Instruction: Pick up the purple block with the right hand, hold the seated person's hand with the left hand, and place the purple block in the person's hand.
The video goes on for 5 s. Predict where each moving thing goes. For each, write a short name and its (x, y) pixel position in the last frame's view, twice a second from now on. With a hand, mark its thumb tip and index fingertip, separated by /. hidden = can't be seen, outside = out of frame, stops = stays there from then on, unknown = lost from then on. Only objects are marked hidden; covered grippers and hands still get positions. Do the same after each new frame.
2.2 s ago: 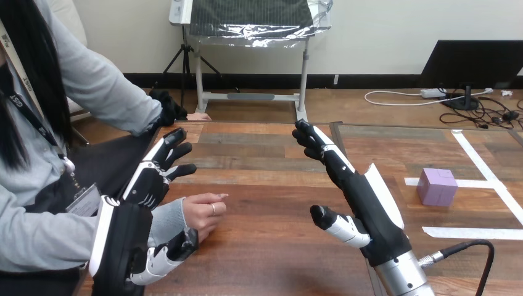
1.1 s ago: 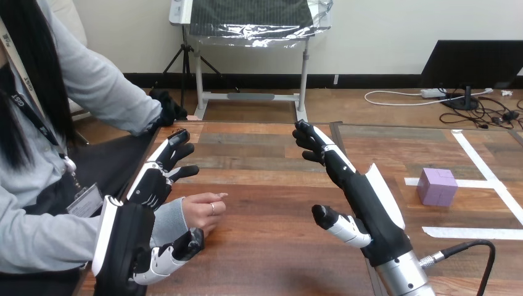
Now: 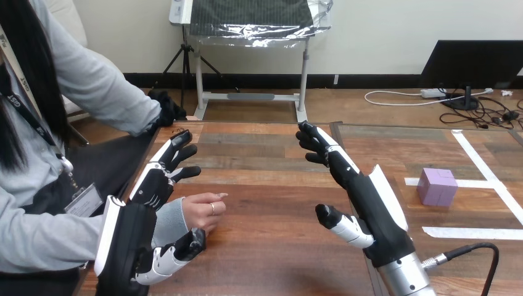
right robot hand: (318, 207)/(301, 123) (323, 204)/(307, 124) (339, 191)/(329, 122) (360, 159)/(357, 94) (369, 130)/(373, 63) (381, 113)/(393, 53) (390, 111)/(411, 64) (392, 116)/(420, 78) (392, 121)/(422, 89) (392, 129)/(424, 101) (392, 141)/(427, 115)

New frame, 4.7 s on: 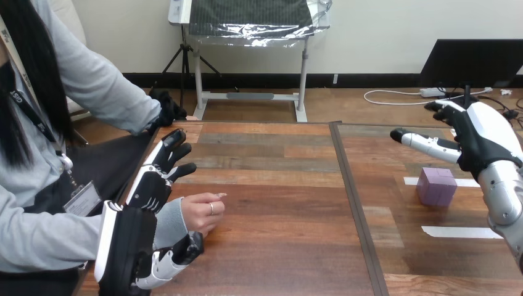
purple block: (437, 186) (437, 186) (437, 186) (437, 186) (434, 186) (433, 185) (433, 185) (433, 186) (429, 189) (426, 192) (421, 192)
right robot hand: (391, 133)/(425, 105) (393, 146)/(428, 121) (392, 161)/(427, 135) (389, 173)/(425, 147) (382, 175)/(419, 149) (381, 180)/(416, 153) (380, 180)/(416, 153) (379, 183)/(416, 153) (381, 181)/(414, 150) (378, 178)/(410, 149) (375, 178)/(403, 149)

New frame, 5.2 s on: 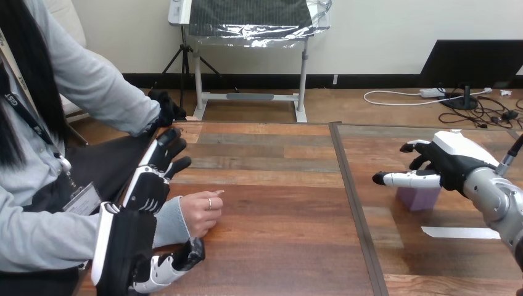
purple block: (418, 191) (407, 193) (395, 198) (393, 202) stops
left robot hand: (198, 240)/(177, 130) (198, 240)/(177, 129) (199, 238)/(178, 128) (200, 237)/(180, 125) (201, 234)/(182, 121) (196, 228)/(181, 115) stops
right robot hand: (373, 178)/(400, 150) (365, 180)/(387, 153) (357, 181)/(372, 159) (356, 185)/(367, 166) (357, 191)/(364, 169) (352, 196)/(355, 173) (347, 193)/(347, 159) (353, 175)/(351, 135) (356, 160)/(354, 117) (359, 151)/(360, 103) (369, 146)/(377, 97)

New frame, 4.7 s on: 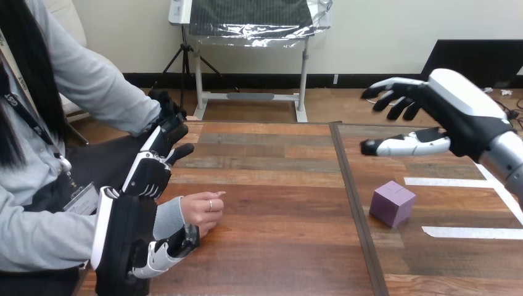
left robot hand: (195, 226)/(181, 115) (196, 226)/(183, 115) (197, 226)/(184, 115) (197, 226)/(184, 115) (198, 227)/(184, 115) (198, 229)/(184, 117) (199, 233)/(185, 121) (196, 239)/(181, 126) (193, 246)/(177, 131) (194, 250)/(174, 131) (195, 253)/(172, 131)
right robot hand: (361, 147)/(363, 96) (374, 146)/(386, 97) (382, 147)/(404, 101) (375, 158)/(400, 117) (368, 170)/(396, 134) (365, 180)/(395, 147) (366, 189)/(398, 156) (366, 195)/(398, 165) (366, 201)/(399, 174) (366, 202)/(400, 175) (367, 206)/(401, 178)

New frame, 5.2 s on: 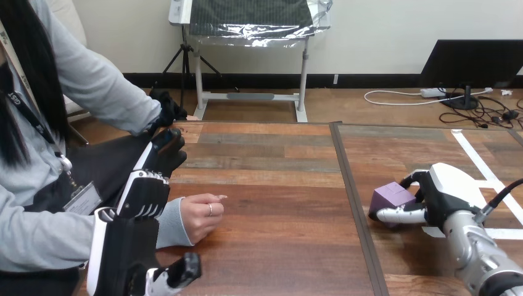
purple block: (392, 204) (396, 204) (400, 204) (400, 205) (399, 206) (395, 200) (388, 189) (379, 184) (369, 178) (356, 179) (351, 173)
left robot hand: (193, 254)/(173, 130) (188, 259)/(170, 133) (186, 261)/(168, 129) (186, 261)/(168, 131) (189, 259)/(172, 133) (211, 253)/(187, 134) (224, 247)/(189, 141) (229, 250)/(185, 141) (233, 253)/(182, 142) (221, 261)/(179, 157) (209, 265)/(175, 165)
right robot hand: (370, 215)/(401, 185) (376, 222)/(411, 189) (382, 223)/(415, 191) (383, 222)/(417, 191) (381, 223)/(414, 193) (376, 217)/(411, 187) (370, 207)/(404, 177) (360, 202)/(393, 171) (349, 197)/(382, 165) (339, 198)/(371, 164) (334, 195)/(365, 158)
person's hand with ring: (227, 196)/(222, 205) (228, 197)/(222, 206) (228, 198)/(222, 207) (228, 199)/(222, 208) (229, 200)/(222, 209) (229, 200)/(222, 209) (230, 202)/(223, 210) (231, 203)/(224, 211) stops

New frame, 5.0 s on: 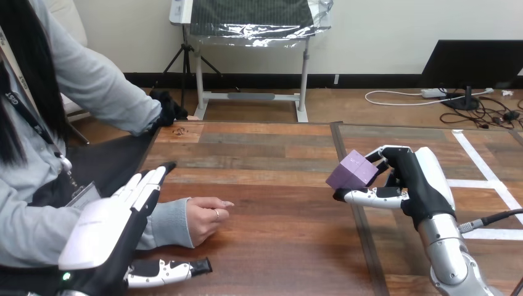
purple block: (351, 173) (346, 172) (346, 172) (346, 173) (347, 173) (347, 173) (347, 174) (346, 179) (341, 180) (333, 192) (326, 203)
left robot hand: (210, 265)/(175, 164) (197, 262)/(178, 174) (183, 268)/(173, 189) (174, 271)/(169, 200) (172, 267)/(169, 204) (173, 262)/(167, 207) (170, 260)/(163, 209) (171, 257)/(161, 210) (176, 253)/(162, 209) (178, 251)/(164, 210) (181, 250)/(166, 211)
right robot hand: (334, 195)/(365, 159) (329, 195)/(361, 156) (328, 196)/(358, 155) (329, 198)/(358, 155) (329, 199)/(360, 155) (329, 199)/(361, 156) (330, 200)/(361, 156) (329, 204)/(360, 161) (322, 205)/(354, 161) (315, 216)/(346, 173) (309, 226)/(338, 185)
person's hand with ring: (234, 204)/(227, 212) (235, 204)/(227, 212) (236, 205)/(229, 213) (238, 207)/(230, 215) (240, 210)/(231, 218) (241, 214)/(232, 221) (242, 218)/(232, 225) (241, 218)/(232, 226) (242, 218)/(233, 225) (243, 215)/(238, 223) (244, 213)/(243, 222)

